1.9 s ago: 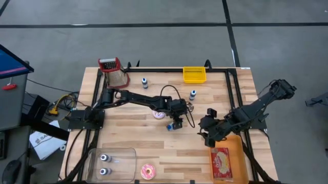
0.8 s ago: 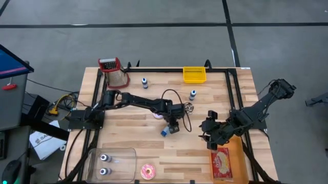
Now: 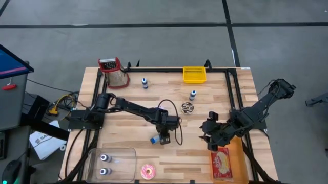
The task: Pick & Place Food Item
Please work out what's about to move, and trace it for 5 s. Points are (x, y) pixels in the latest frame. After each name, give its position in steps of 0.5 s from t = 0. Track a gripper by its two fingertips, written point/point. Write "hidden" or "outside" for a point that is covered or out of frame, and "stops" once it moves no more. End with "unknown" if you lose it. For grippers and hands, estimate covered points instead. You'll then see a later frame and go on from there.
blue bottle with white cap: (158, 137) (158, 136) (157, 133) (158, 134) (159, 134) (159, 134) (155, 135) (134, 141) (124, 153) (126, 161) (125, 157)
robot's left gripper: (165, 132)/(166, 137) (165, 133)/(166, 136) (170, 132)/(170, 133) (162, 128)/(162, 133) (164, 129)/(164, 138) (164, 129)/(164, 133) (169, 136)/(169, 140) (138, 138)/(138, 143) (127, 153)/(125, 158) (130, 160)/(127, 164) (127, 155)/(125, 160)
robot's right gripper: (199, 137)/(200, 128) (199, 136)/(200, 128) (199, 137)/(200, 128) (199, 136)/(200, 128) (199, 137)/(200, 128) (200, 137)/(200, 129) (200, 138)/(200, 129) (198, 138)/(199, 129) (195, 139)/(196, 131) stops

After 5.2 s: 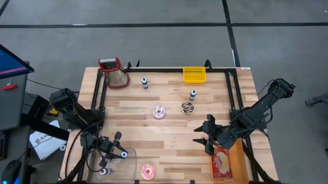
blue bottle with white cap: (124, 155) (126, 160) stops
robot's left gripper: (127, 154)/(125, 158) (129, 160)/(127, 164) (130, 160)/(128, 166) (131, 158)/(129, 164) (125, 146)/(122, 154) (137, 103)/(138, 109) (144, 103)/(144, 110) (137, 120)/(135, 127) (141, 117)/(141, 124) (135, 108)/(138, 115) (135, 108)/(138, 115)
robot's right gripper: (193, 140)/(194, 131) (193, 140)/(194, 131) (192, 138)/(193, 130) (192, 139)/(193, 130) (191, 139)/(192, 130) (186, 134)/(187, 125) (185, 132)/(185, 122) (182, 130)/(183, 122) (181, 120)/(183, 112) (189, 107)/(193, 101) (191, 95)/(196, 91)

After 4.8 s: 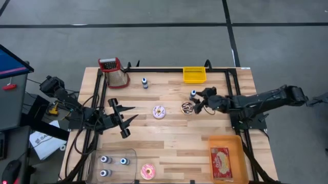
blue bottle with white cap: (193, 95) (193, 95) (193, 95) (193, 95) (192, 97) (189, 109) (186, 120) (179, 128) (171, 136) (163, 144) (163, 144)
robot's left gripper: (135, 108)/(138, 115) (134, 110)/(137, 116) (132, 111)/(134, 118) (132, 112)/(134, 118) (132, 112)/(134, 119) (134, 112)/(136, 118) (144, 122)/(144, 129) (144, 141)/(143, 148) (157, 136)/(158, 142) (161, 138)/(160, 145) (165, 137)/(164, 144)
robot's right gripper: (191, 97)/(196, 93) (193, 95)/(198, 90) (192, 93)/(197, 89) (190, 95)/(195, 91) (190, 94)/(193, 92) (185, 98)/(188, 95) (183, 122)/(183, 118) (167, 143)/(166, 138) (162, 147)/(161, 142) stops

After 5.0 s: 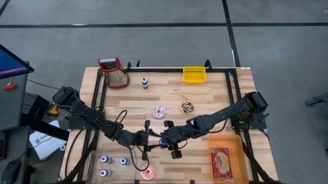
blue bottle with white cap: (163, 144) (163, 143) (163, 143) (160, 141) (140, 154) (128, 164) (124, 171) (125, 173) (127, 171) stops
robot's left gripper: (165, 137)/(164, 144) (165, 139)/(164, 142) (165, 140)/(164, 141) (163, 140)/(163, 141) (142, 156)/(142, 157) (123, 162)/(123, 164) (122, 168)/(122, 170) (124, 171)/(123, 173) (125, 171)/(125, 172) (126, 169)/(126, 170) (126, 168)/(126, 169)
robot's right gripper: (161, 147)/(160, 142) (161, 146)/(160, 141) (161, 146)/(160, 141) (164, 145)/(162, 136) (173, 140)/(172, 131) (174, 141)/(175, 131) (175, 141)/(175, 131) (176, 143)/(176, 133) stops

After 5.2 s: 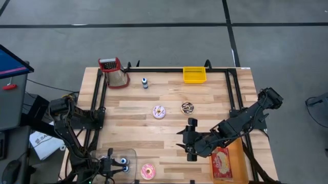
blue bottle with white cap: (145, 83) (145, 83) (145, 83) (145, 83) (145, 83) hidden hidden hidden hidden (143, 109) (134, 138)
robot's left gripper: (126, 167)/(126, 170) (126, 167)/(126, 170) (129, 158)/(129, 162) (144, 96)/(147, 100) (140, 77)/(145, 80) (143, 78)/(147, 80) (143, 77)/(146, 79) (144, 79)/(146, 79) (146, 80)/(147, 81) (142, 102)/(142, 103) (133, 132)/(133, 133)
robot's right gripper: (176, 144)/(177, 134) (177, 144)/(177, 134) (177, 144)/(177, 135) (184, 141)/(184, 132) (188, 142)/(189, 133) (188, 143)/(189, 133) (189, 142)/(190, 133) (190, 144)/(191, 135) stops

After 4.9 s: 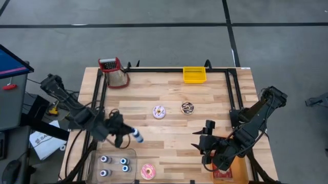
blue bottle with white cap: (125, 162) (125, 162) (120, 166) (116, 169) stops
blue bottle with white cap: (137, 135) (124, 148) (121, 150) (120, 153) (127, 155) (130, 158) stops
robot's left gripper: (135, 129)/(135, 129) (122, 142)/(122, 142) (118, 147)/(118, 148) (119, 145)/(119, 146) (127, 152)/(127, 152) (129, 155)/(129, 156) (129, 156)/(129, 158) (130, 154)/(131, 159) (147, 154)/(146, 160) (149, 151)/(147, 157) (152, 154)/(149, 159)

